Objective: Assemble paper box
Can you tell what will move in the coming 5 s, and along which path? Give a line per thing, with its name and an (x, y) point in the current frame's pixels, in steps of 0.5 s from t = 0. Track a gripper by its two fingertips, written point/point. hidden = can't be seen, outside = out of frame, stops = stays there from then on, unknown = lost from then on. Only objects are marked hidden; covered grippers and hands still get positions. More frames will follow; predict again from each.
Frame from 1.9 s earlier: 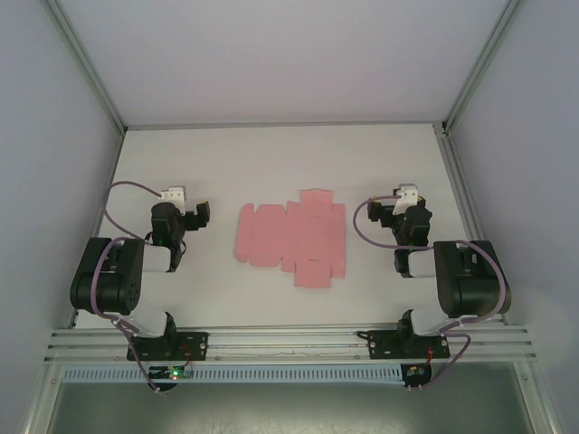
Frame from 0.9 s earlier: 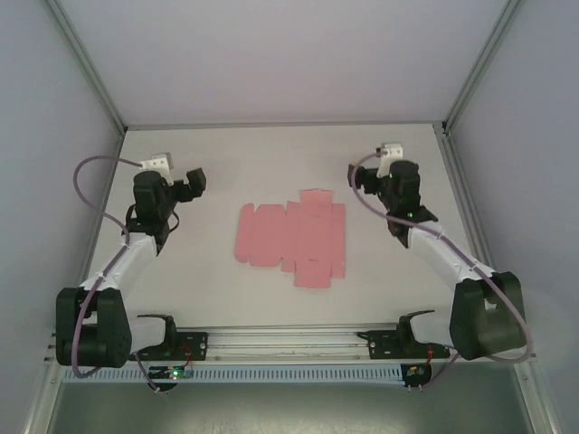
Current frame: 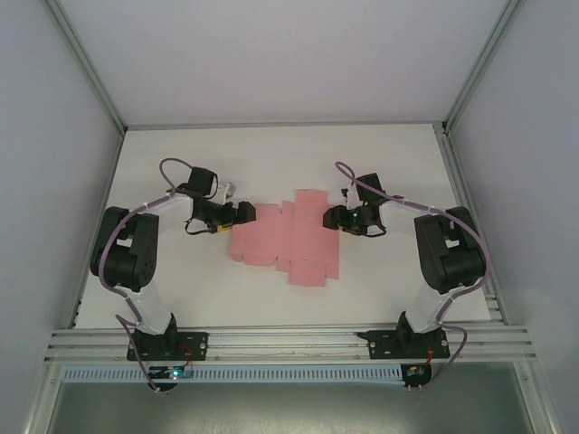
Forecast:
pink paper box: (289, 236) (290, 227) (296, 206) (301, 192) (305, 195) (308, 215) (310, 223) (312, 222) (314, 221) (317, 221) (320, 223)
robot's left gripper: (234, 225)/(256, 218) (254, 222)/(254, 222) (263, 186)/(263, 186) (262, 183)/(263, 183) (261, 186)/(261, 186) (223, 191)/(249, 190) (242, 178)/(265, 171) (263, 178)/(280, 169) (276, 190)/(291, 186) (275, 192)/(289, 189) (273, 195)/(287, 192)
robot's right gripper: (324, 223)/(338, 227) (325, 220)/(339, 224) (339, 200)/(346, 201) (356, 198)/(362, 197) (348, 199)/(348, 199) (330, 212)/(330, 211) (322, 190)/(322, 190) (319, 184)/(319, 184) (319, 186)/(319, 185) (320, 189)/(321, 189) (321, 192)/(321, 192)

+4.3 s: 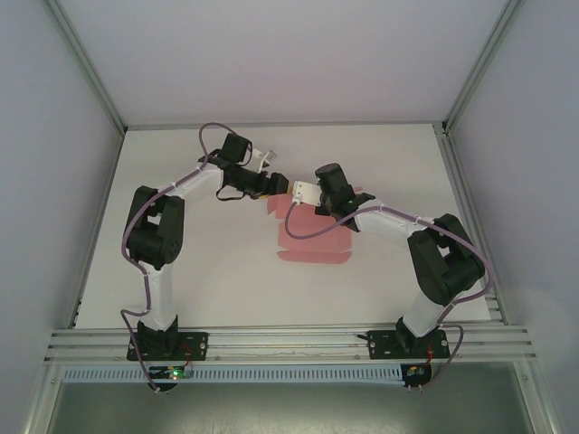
pink paper box: (316, 221) (319, 222) (322, 223) (324, 224) (320, 220) (312, 218) (306, 227) (302, 234) (300, 233) (304, 229) (310, 216)
robot's left gripper: (277, 193)/(290, 190) (269, 191)/(284, 188) (279, 201)/(291, 199) (288, 201)/(304, 200) (278, 200)/(301, 200) (262, 171)/(282, 176) (284, 176)/(297, 183) (283, 178)/(294, 185) (285, 186)/(292, 190) (284, 178)/(295, 184) (242, 193)/(261, 193)
robot's right gripper: (320, 188)/(320, 188) (320, 190)/(320, 190) (323, 194)/(323, 194) (326, 194)/(326, 194) (326, 192)/(326, 192) (321, 193)/(321, 193) (320, 200)/(320, 199) (319, 207)/(319, 207) (320, 204)/(320, 204) (317, 201)/(317, 201) (328, 190)/(328, 190)

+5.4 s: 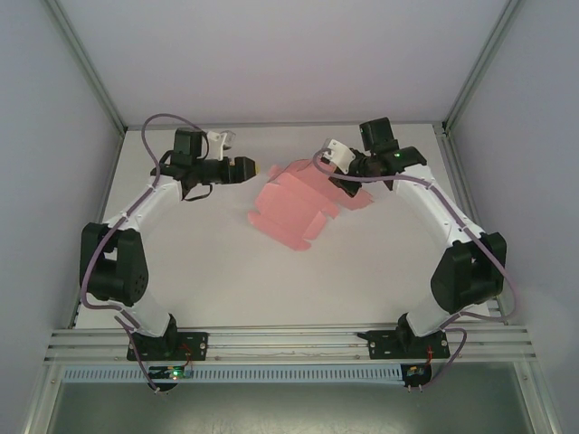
pink paper box: (305, 201) (297, 204) (294, 206) (294, 206) (299, 216) (301, 216) (308, 217) (313, 214) (316, 213) (320, 217) (322, 223)
robot's left gripper: (245, 169)/(259, 167) (263, 169)/(270, 170) (267, 178)/(268, 178) (272, 183)/(272, 183) (279, 197)/(279, 197) (272, 198)/(290, 208) (227, 181)/(259, 186) (229, 187)/(255, 181) (246, 194)/(268, 190) (280, 206)/(292, 207) (258, 210)/(279, 215)
robot's right gripper: (329, 176)/(330, 176) (323, 180)/(324, 180) (326, 179)/(326, 178) (324, 181)/(324, 181) (315, 190)/(315, 190) (315, 189)/(315, 189) (315, 186)/(315, 186) (314, 181)/(315, 179) (317, 178)/(318, 176) (319, 182)/(319, 180) (320, 189)/(321, 186)

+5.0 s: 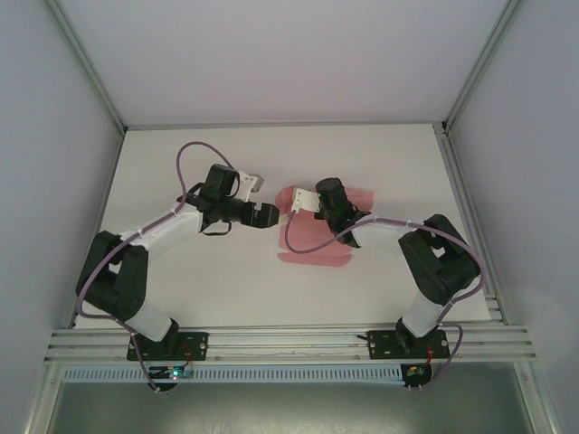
pink paper box: (322, 223) (319, 229) (317, 230) (315, 229) (316, 224) (318, 231) (320, 237) (320, 237) (319, 236) (318, 235) (316, 233)
robot's left gripper: (258, 211)/(280, 215) (280, 197)/(282, 197) (277, 198)/(277, 198) (273, 197)/(280, 201) (234, 188)/(261, 191) (270, 208)/(284, 213) (277, 224)/(287, 229) (284, 225)/(292, 230) (289, 220)/(297, 225) (292, 215)/(295, 216) (287, 209)/(287, 210)
robot's right gripper: (320, 189)/(321, 186) (318, 193)/(319, 190) (330, 194)/(331, 188) (331, 194)/(331, 193) (334, 192)/(334, 192) (332, 197)/(332, 197) (331, 206)/(331, 206) (330, 208)/(330, 207) (330, 208)/(330, 208) (333, 209)/(333, 209) (327, 209)/(327, 209)

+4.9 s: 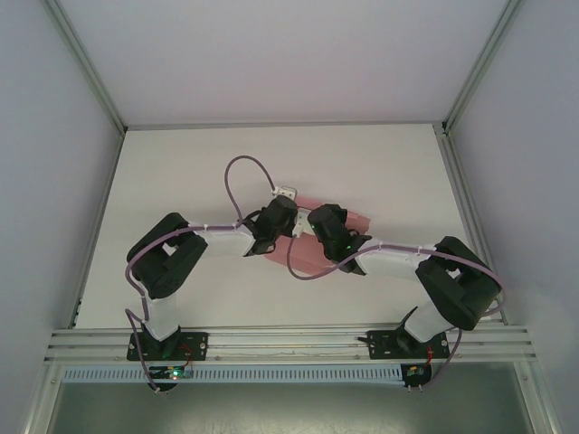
pink paper box: (316, 233) (314, 231) (307, 221) (314, 211) (312, 206) (299, 198) (305, 204) stops
robot's left gripper: (288, 210)/(288, 210) (285, 208)/(285, 208) (282, 199)/(282, 199) (291, 177)/(291, 177) (304, 175)/(305, 175) (305, 166)/(305, 166) (301, 180)/(301, 180) (287, 177)/(287, 177) (292, 177)/(292, 177) stops
robot's right gripper: (328, 209)/(328, 209) (324, 207)/(324, 206) (326, 217)/(341, 186) (380, 138)/(420, 127) (322, 175)/(345, 164) (316, 173)/(338, 160) (337, 170)/(365, 160) (351, 182)/(378, 161) (337, 196)/(359, 175) (352, 184)/(378, 162) (344, 189)/(367, 170)

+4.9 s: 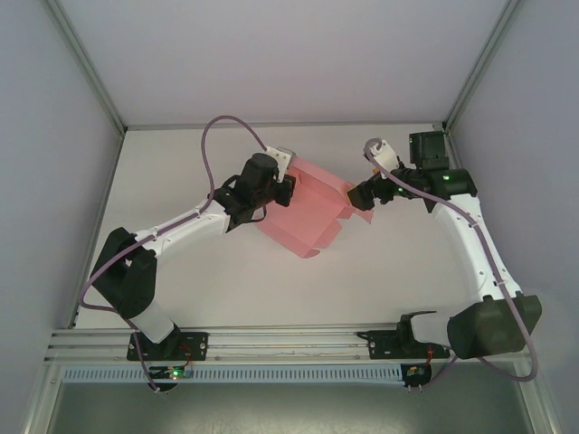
pink paper box: (309, 204) (309, 201) (308, 191) (307, 195) (306, 199) (303, 204) (299, 209) (297, 208) (298, 203) (307, 199) (315, 195)
robot's left gripper: (292, 176)/(292, 176) (290, 174)/(290, 174) (284, 166)/(284, 166) (286, 170)/(286, 170) (286, 171)/(286, 171) (276, 182)/(276, 182) (278, 188)/(278, 188) (279, 186)/(279, 186) (277, 184)/(277, 184) (277, 186)/(277, 186) (282, 183)/(282, 183)
robot's right gripper: (349, 191)/(373, 171) (335, 175)/(361, 161) (347, 198)/(376, 184) (350, 194)/(380, 182) (337, 187)/(366, 174) (344, 208)/(372, 191) (357, 189)/(374, 181) (332, 201)/(340, 194) (320, 189)/(334, 181) (319, 183)/(331, 177) (336, 167)/(337, 167)

